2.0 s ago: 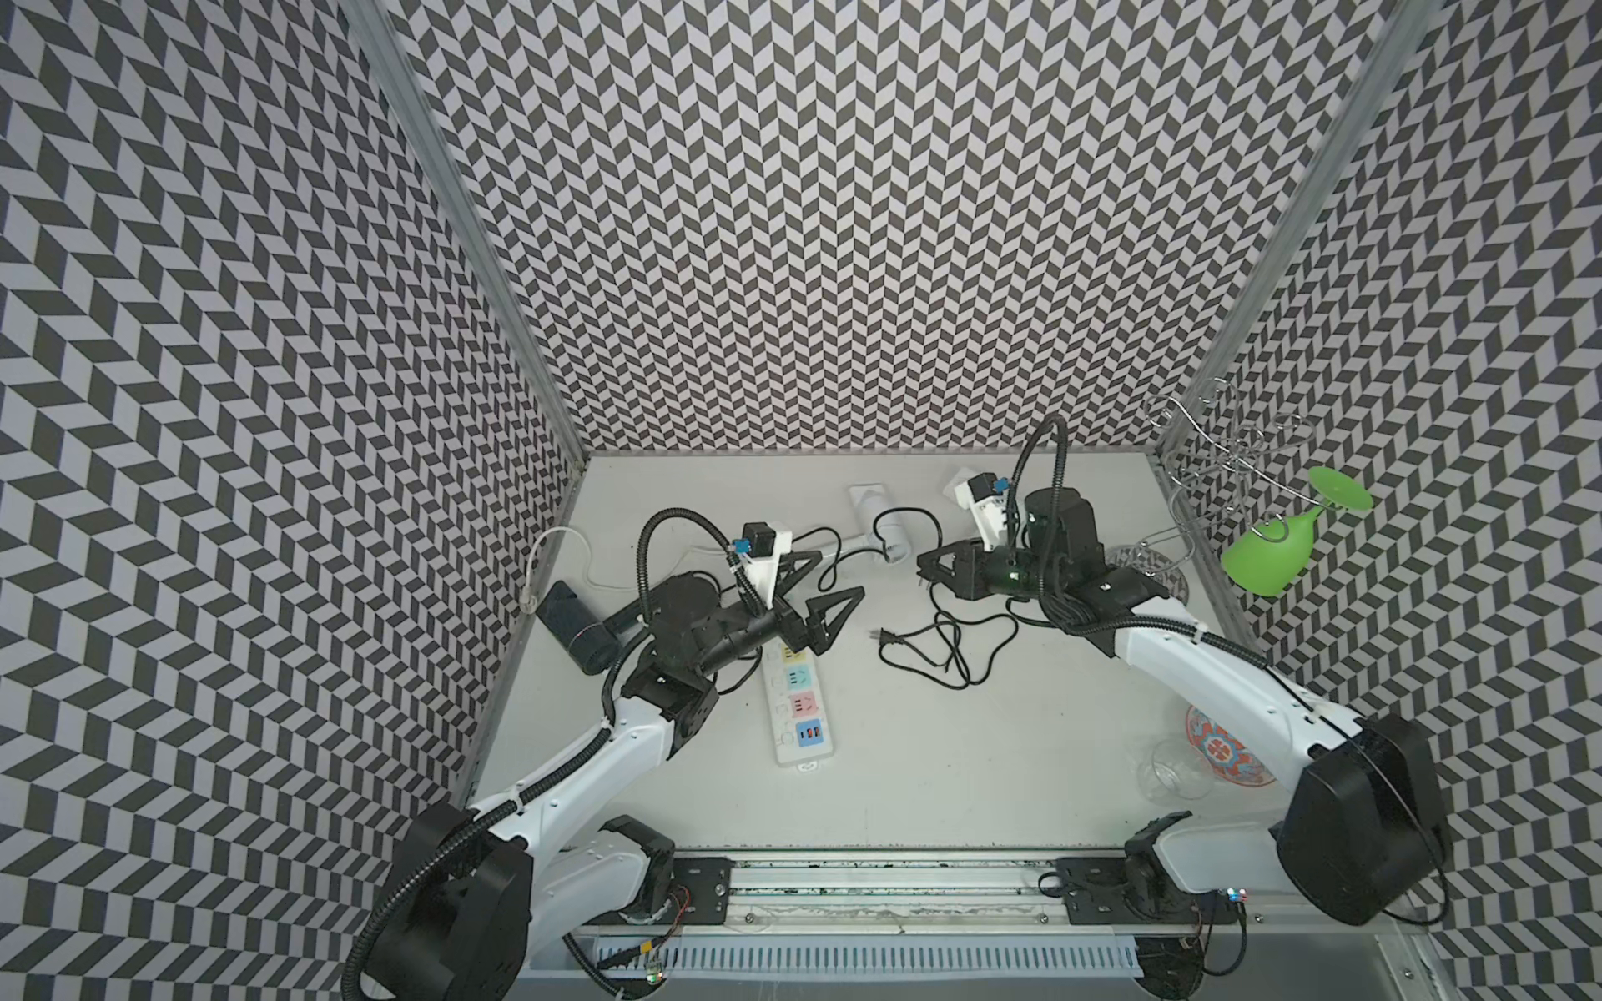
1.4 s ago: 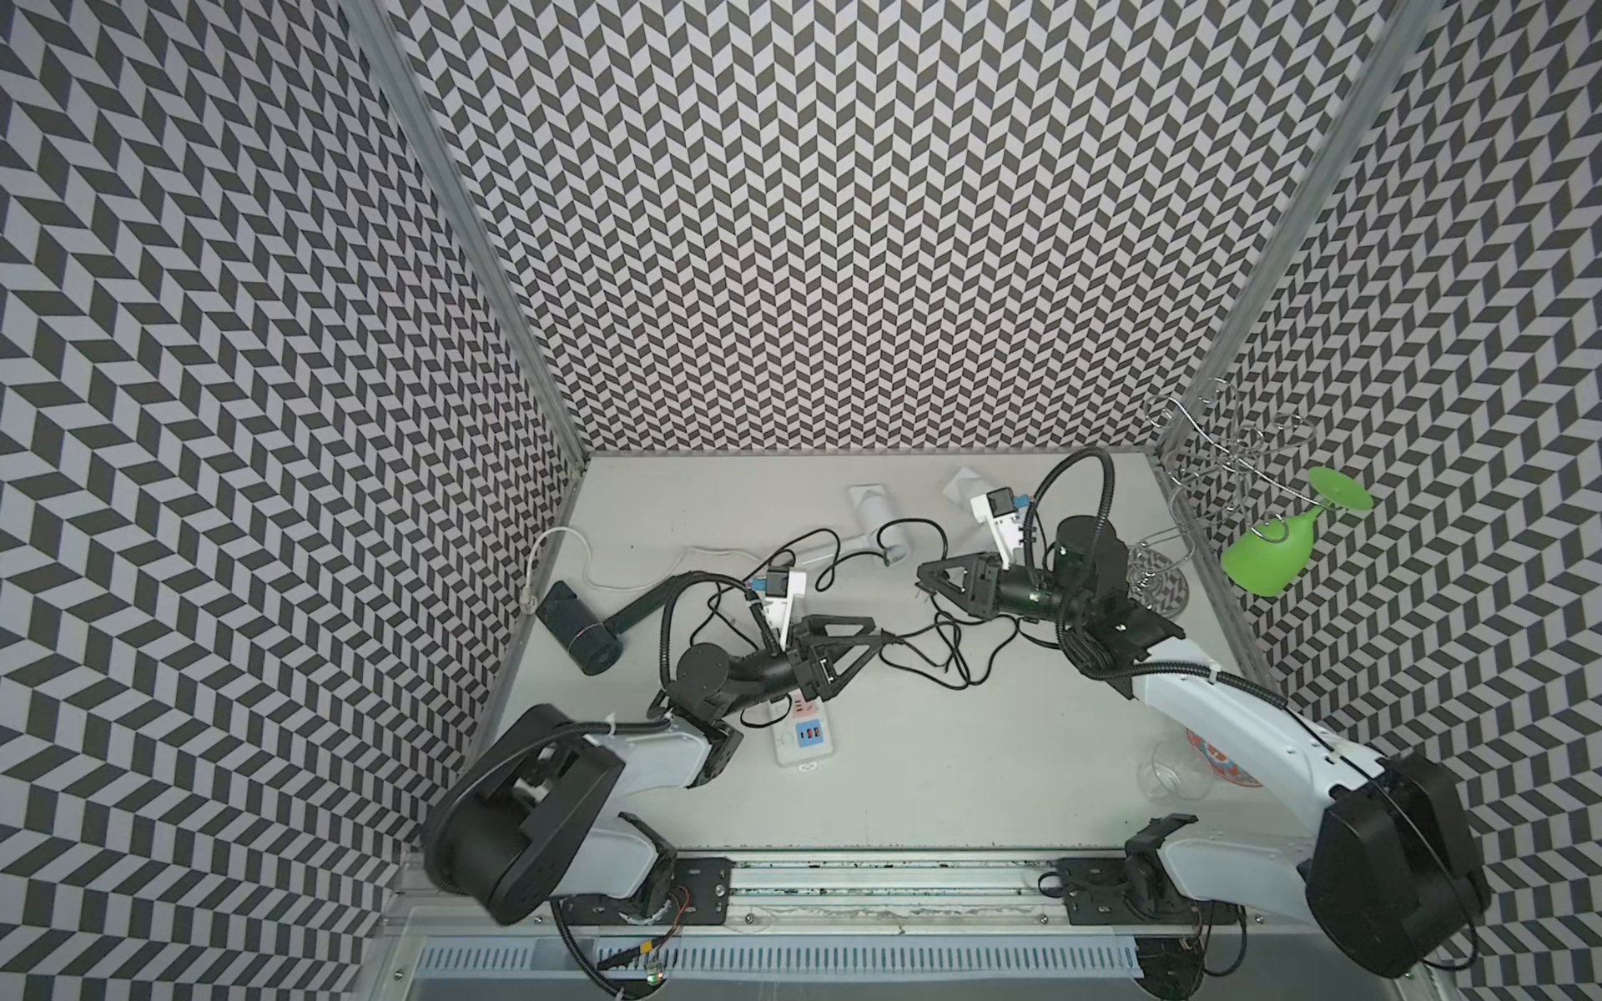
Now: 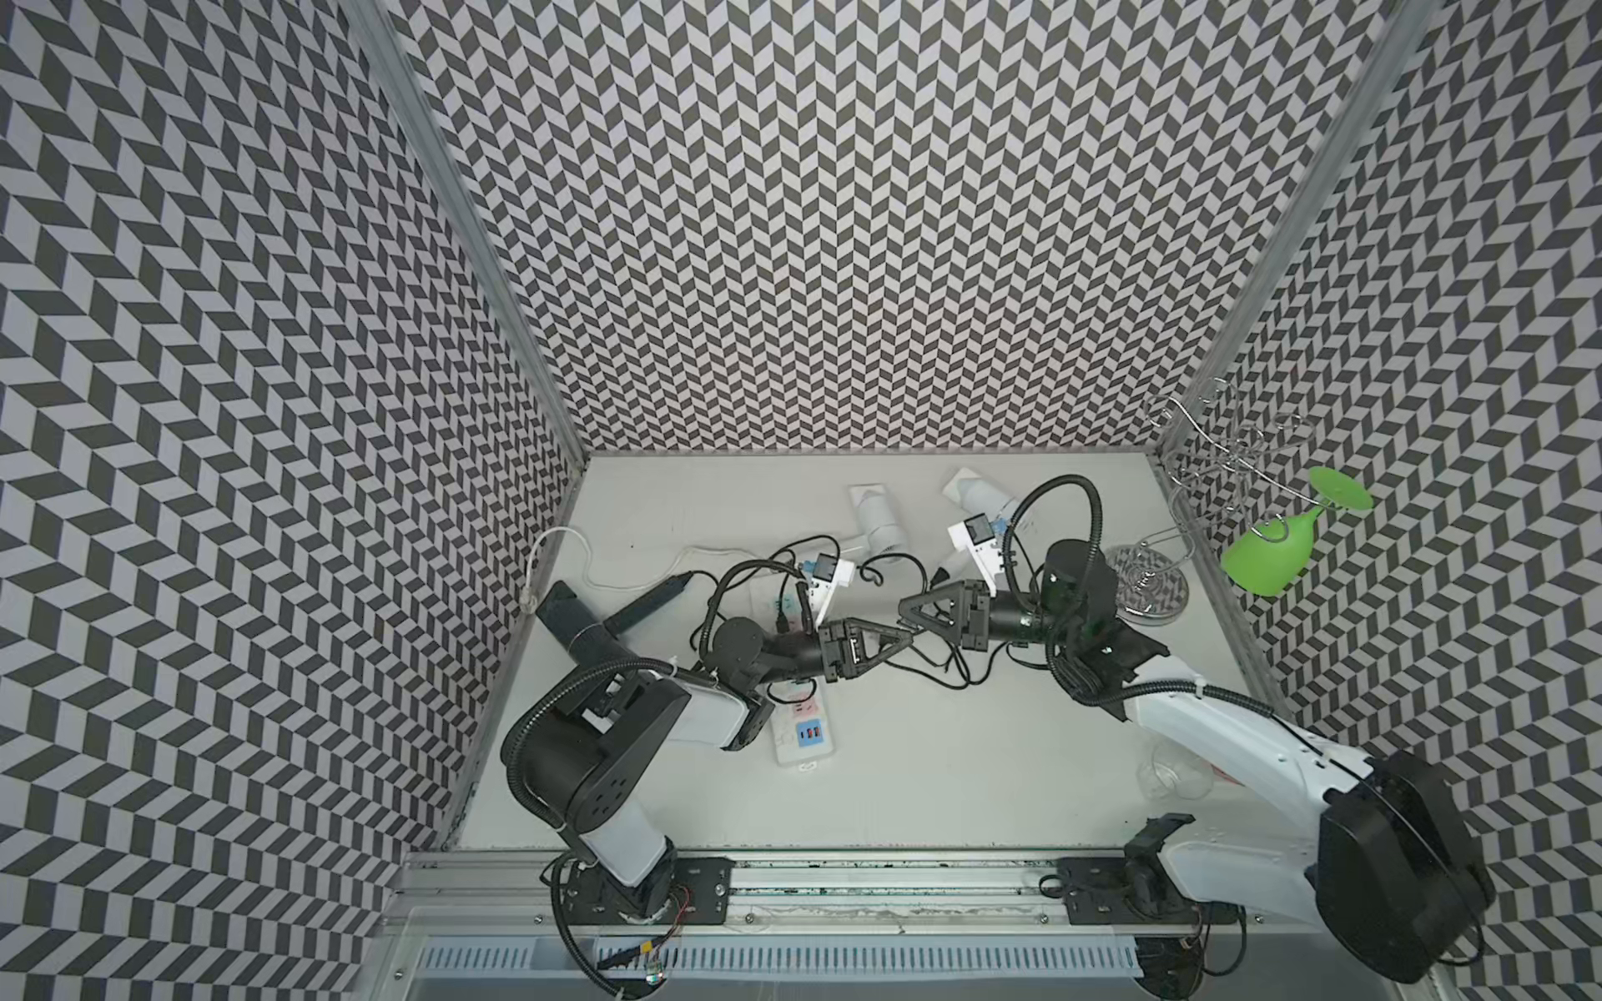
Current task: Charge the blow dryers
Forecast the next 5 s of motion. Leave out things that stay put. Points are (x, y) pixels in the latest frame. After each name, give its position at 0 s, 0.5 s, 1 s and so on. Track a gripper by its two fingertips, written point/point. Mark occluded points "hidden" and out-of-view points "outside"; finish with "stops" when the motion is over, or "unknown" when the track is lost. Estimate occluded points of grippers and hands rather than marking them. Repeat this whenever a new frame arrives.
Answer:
robot's left gripper: (913, 638)/(912, 639) (906, 640)/(906, 640) (884, 633)/(883, 634) (883, 648)/(882, 649) (882, 653)/(881, 654) (882, 655)/(881, 656) (882, 648)/(878, 655) (871, 587)/(877, 620) (799, 576)/(834, 591) (744, 615)/(788, 615) (717, 619)/(761, 609)
robot's right gripper: (899, 610)/(900, 608) (895, 613)/(896, 610) (895, 610)/(903, 599) (893, 623)/(900, 615) (886, 637)/(889, 633) (882, 638)/(885, 634) (884, 634)/(886, 631) (930, 584)/(936, 582) (952, 583)/(958, 582) (919, 613)/(924, 613) (869, 637)/(875, 636)

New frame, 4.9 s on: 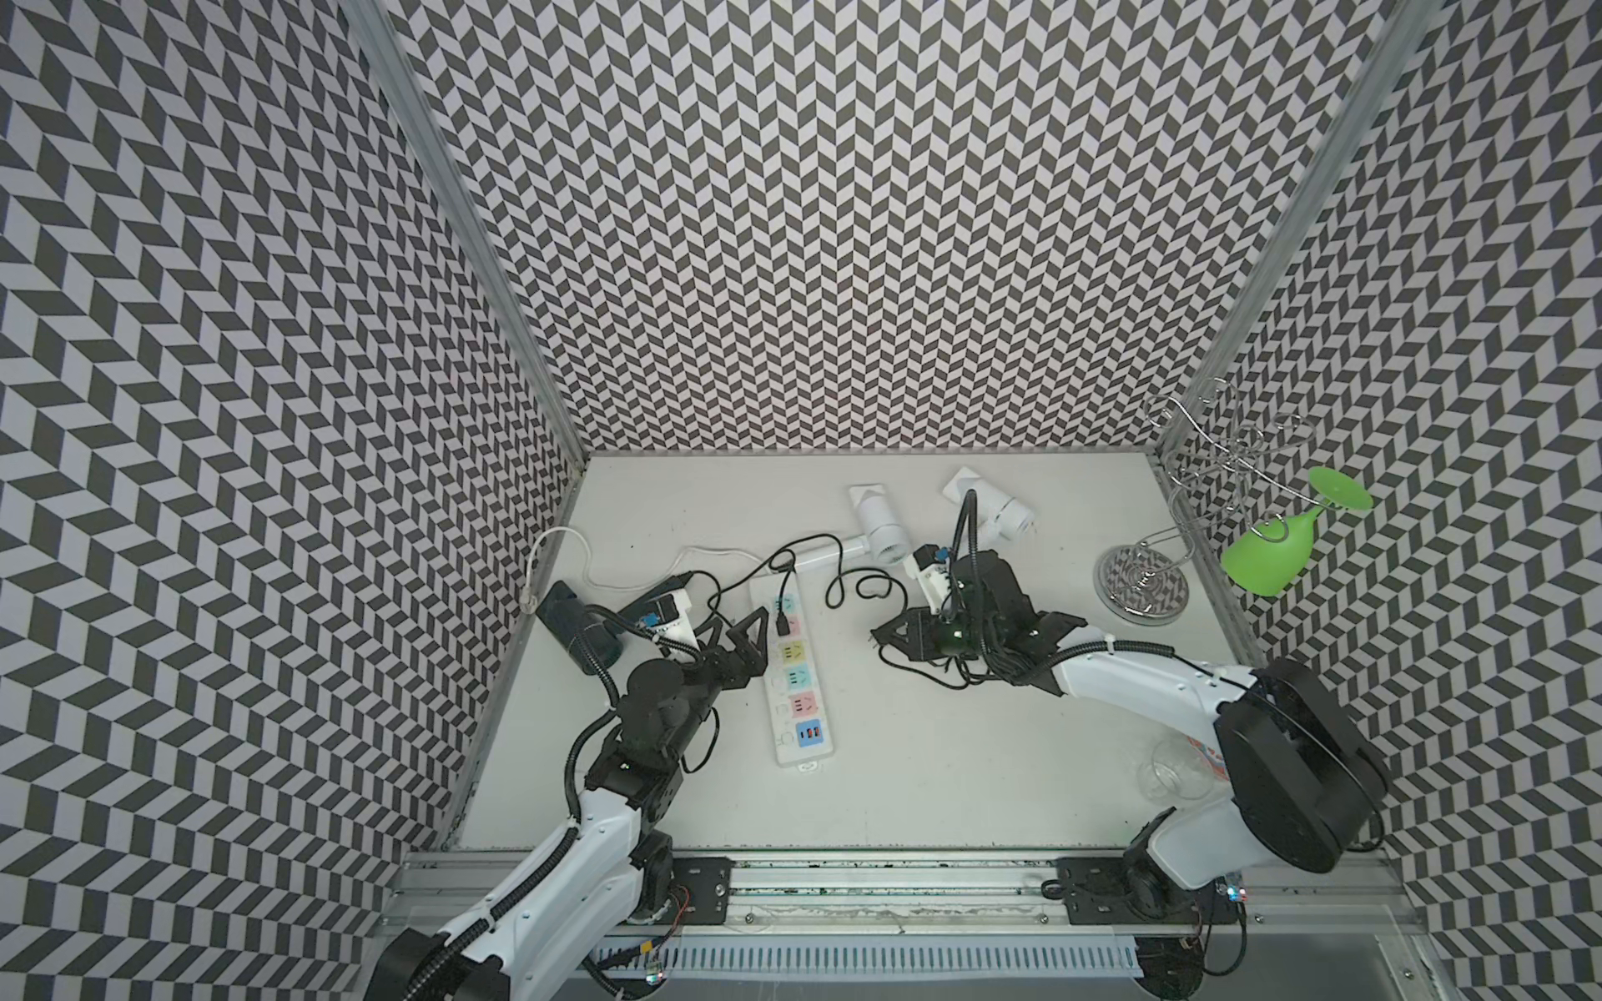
robot's left gripper: (721, 619)/(765, 611) (706, 623)/(748, 609) (698, 634)/(736, 614) (695, 631)/(732, 611) (694, 629)/(732, 610) (694, 629)/(732, 610) (694, 629)/(732, 610) (681, 636)/(718, 612) (670, 643)/(705, 615) stops
robot's right gripper: (879, 633)/(884, 632) (834, 635)/(840, 635) (801, 628)/(808, 627) (790, 637)/(798, 636) (793, 640)/(801, 639) (791, 641)/(798, 641) (785, 642)/(792, 640) stops

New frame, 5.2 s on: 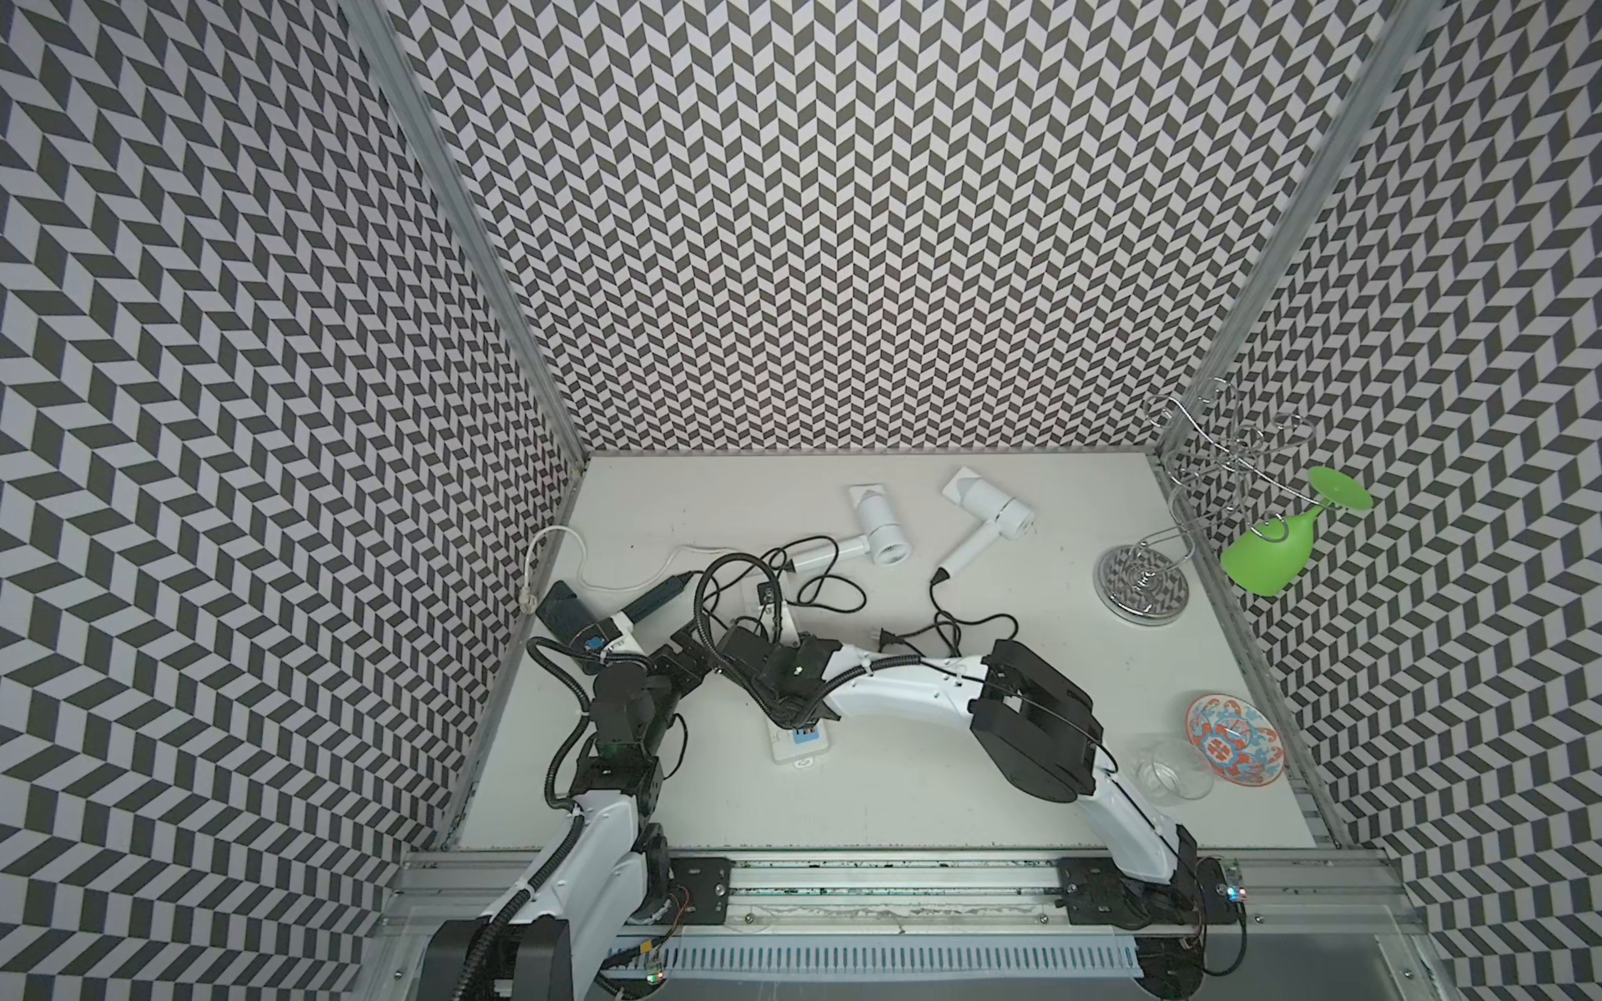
robot's left gripper: (669, 646)/(704, 617) (671, 646)/(706, 617) (673, 644)/(708, 617) (674, 632)/(709, 610) (691, 627)/(726, 611) (712, 619)/(753, 616) (737, 620)/(783, 630) (742, 621)/(791, 633) (749, 620)/(799, 633) (774, 609)/(826, 623) (761, 604)/(813, 621)
robot's right gripper: (775, 647)/(783, 645) (771, 650)/(785, 647) (762, 656)/(793, 647) (741, 661)/(796, 641) (754, 661)/(817, 635) (822, 668)/(883, 640) (911, 621)/(970, 603) (937, 612)/(990, 599) (968, 595)/(1022, 588) (972, 594)/(1029, 596) (975, 597)/(1031, 602)

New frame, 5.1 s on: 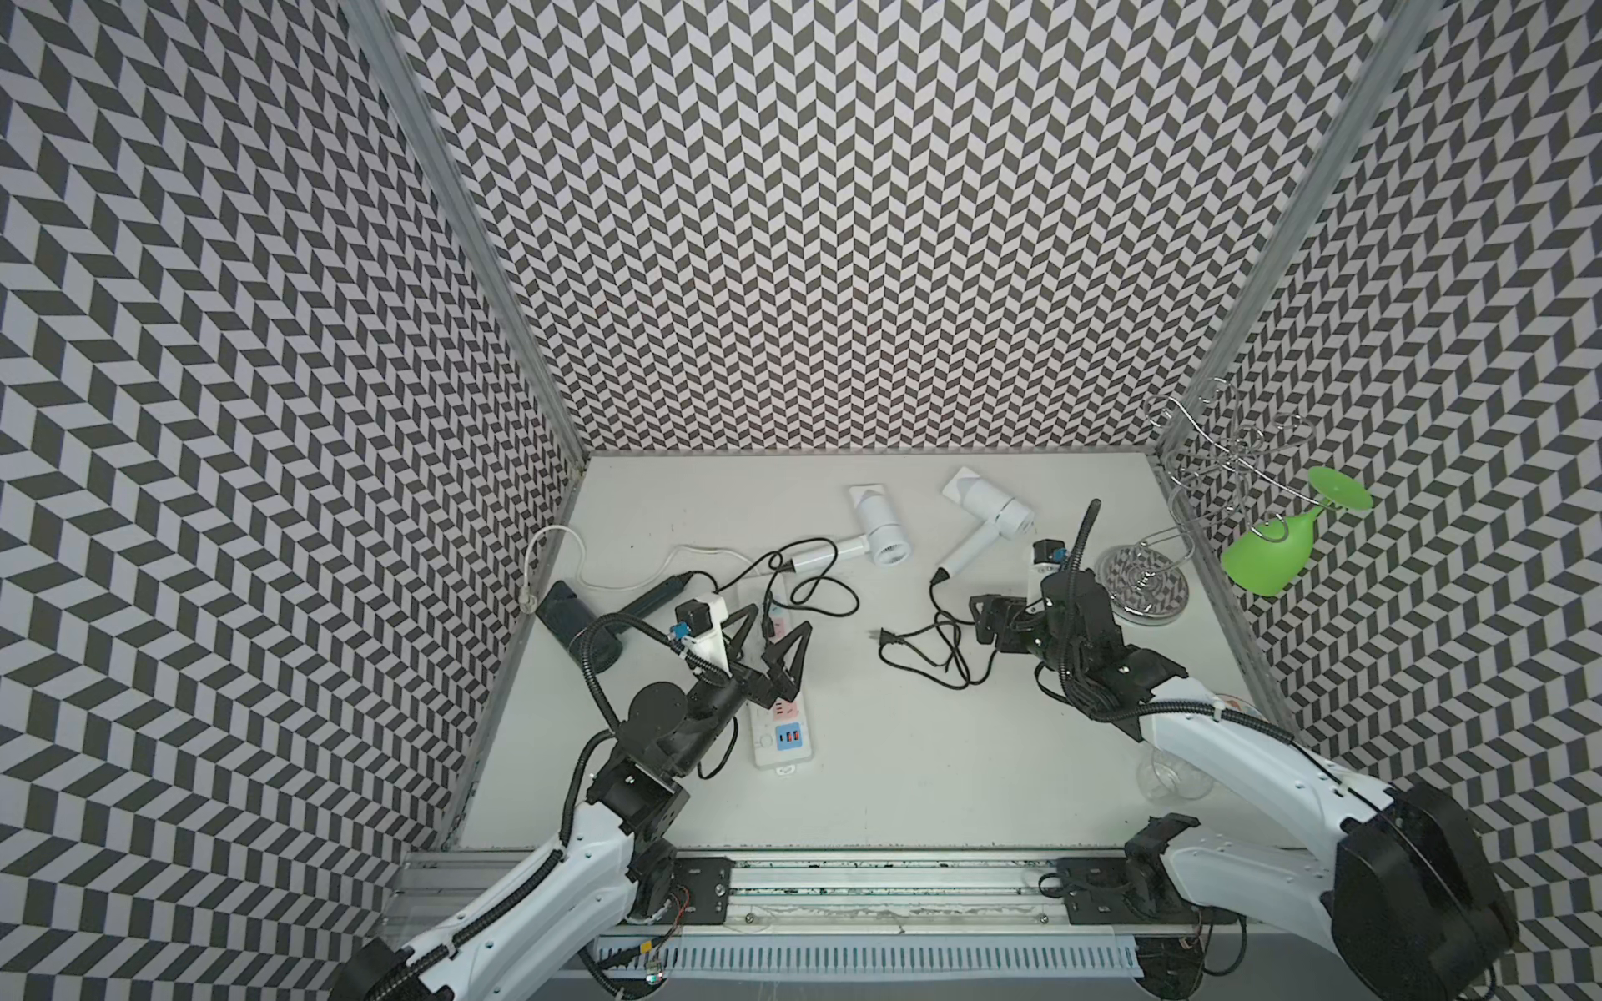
black plug of white blow dryer: (886, 636) (886, 636) (886, 636) (888, 636) (890, 632) (896, 621) (899, 611) (895, 623) (876, 652) (861, 677) (860, 672)
robot's left gripper: (758, 607)/(809, 625) (749, 607)/(799, 627) (754, 610)/(805, 628) (753, 609)/(804, 627) (755, 611)/(807, 628) (755, 611)/(807, 627) (757, 612)/(809, 629) (774, 617)/(823, 641) (812, 623)/(844, 661) (832, 639)/(847, 672) (845, 640)/(859, 673)
robot's right gripper: (971, 602)/(1020, 604) (943, 628)/(966, 623) (910, 643)/(932, 635) (910, 656)/(932, 648) (902, 652)/(917, 646) (913, 647)/(916, 646) (910, 634)/(913, 633) (910, 644)/(912, 641) (890, 670)/(891, 667) (879, 701)/(880, 698) (885, 691)/(885, 688)

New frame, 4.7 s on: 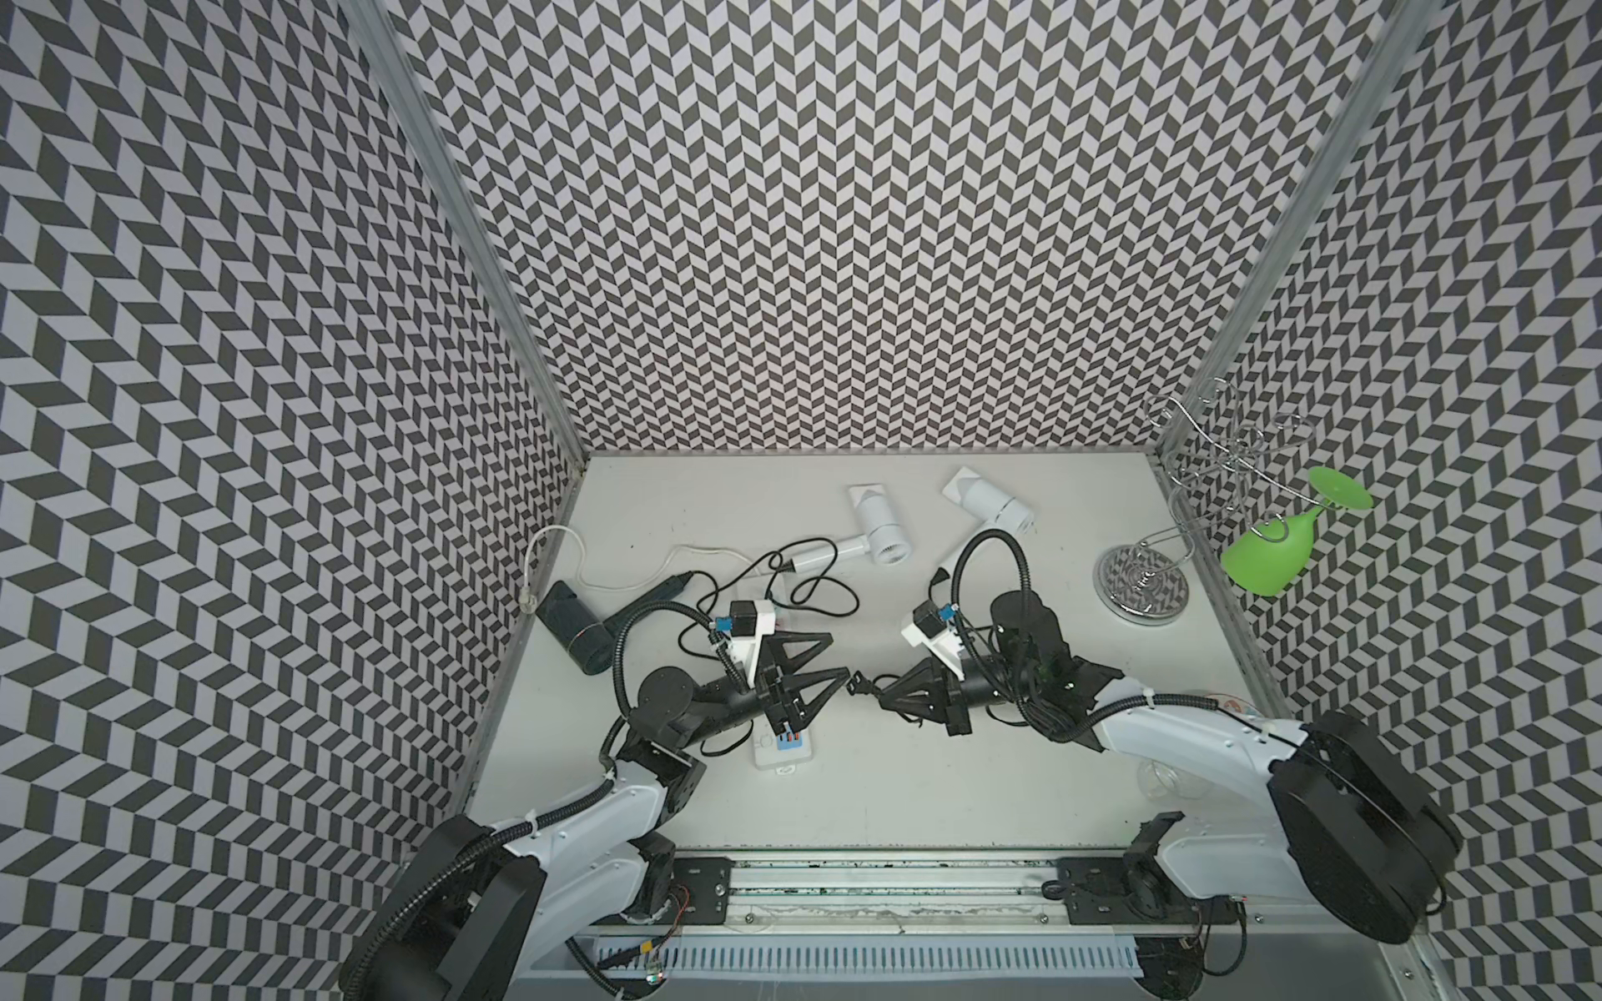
black plug of white blow dryer: (859, 683) (861, 666) (858, 659) (855, 656) (845, 640) (821, 590) (833, 580) (885, 586) (919, 603) (931, 611) (936, 613)
robot's left gripper: (833, 639)/(849, 673) (854, 646)/(865, 672) (861, 659)/(863, 663) (862, 660)/(864, 664) (851, 644)/(853, 647) (816, 582)/(818, 582) (820, 568)/(821, 568) (879, 581)/(880, 581) (909, 597)/(909, 597) (924, 611)/(924, 611) (929, 614)/(929, 614)
robot's right gripper: (881, 702)/(881, 700) (885, 690)/(885, 688) (886, 692)/(885, 689) (885, 695)/(884, 681) (905, 657)/(922, 623) (944, 627)/(973, 600) (943, 664)/(950, 639) (942, 652)/(944, 633) (946, 630)/(947, 614) (947, 617)/(946, 602) (943, 614)/(943, 607)

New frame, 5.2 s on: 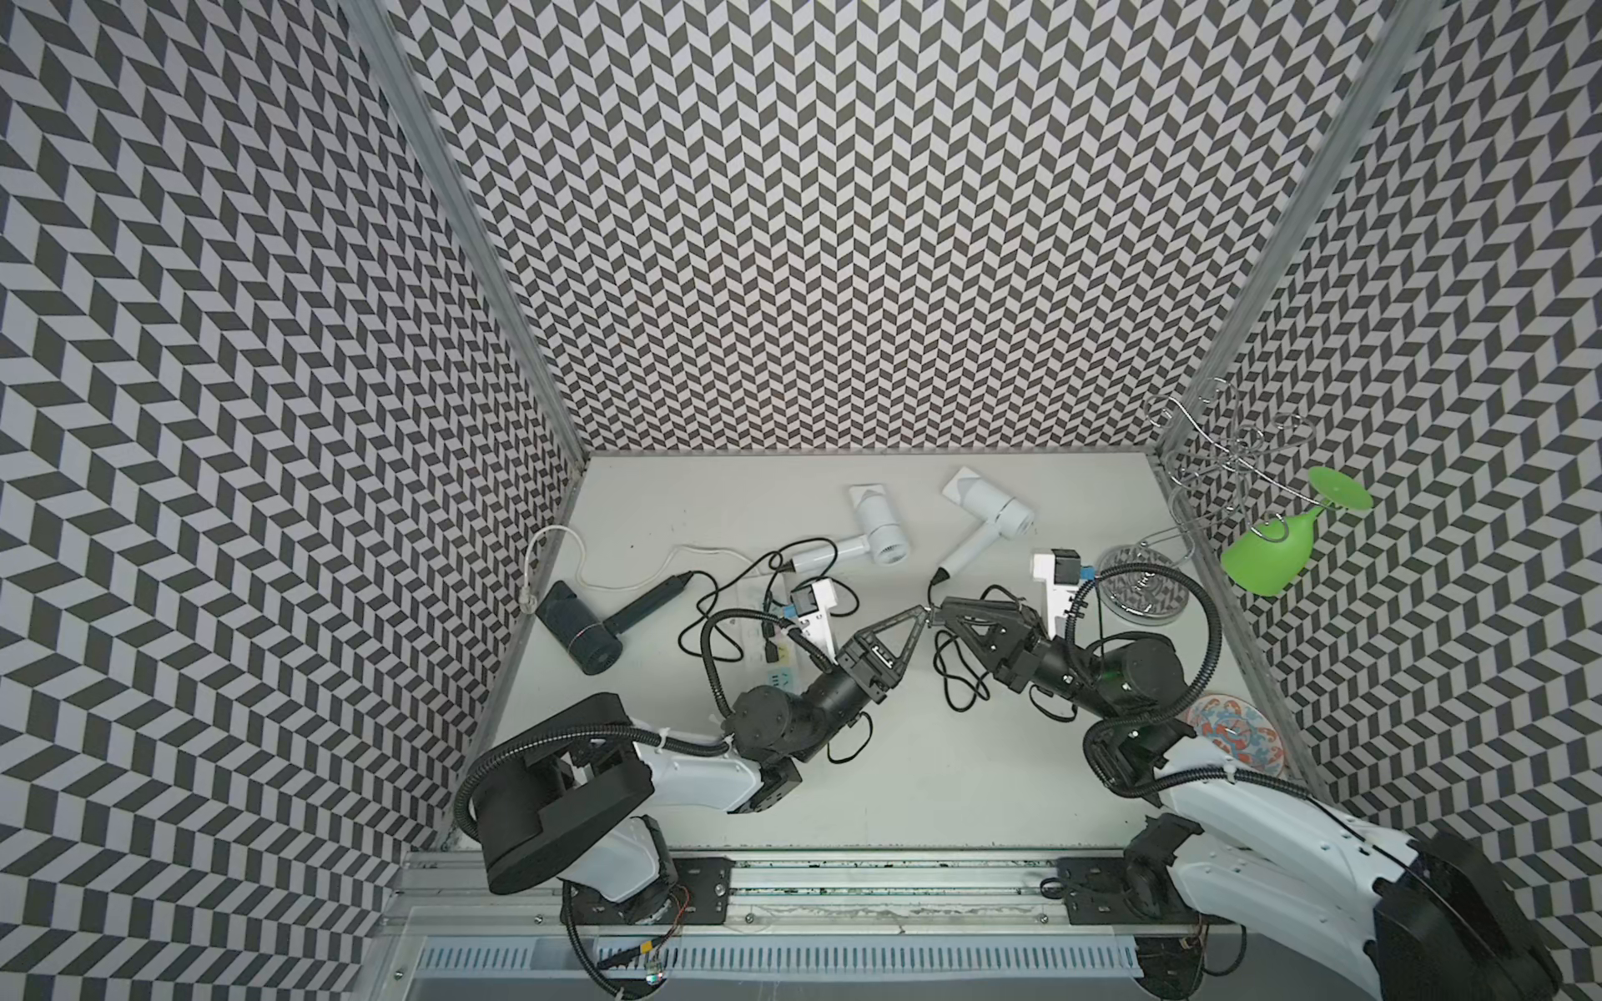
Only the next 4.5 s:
robot's left gripper: (928, 613)/(928, 614) (928, 614)/(929, 615) (925, 620)/(926, 621) (918, 623)/(919, 624) (916, 621)/(919, 624) (881, 612)/(893, 631) (789, 660)/(826, 666) (744, 693)/(795, 681) (758, 713)/(807, 702) (782, 717)/(826, 711)

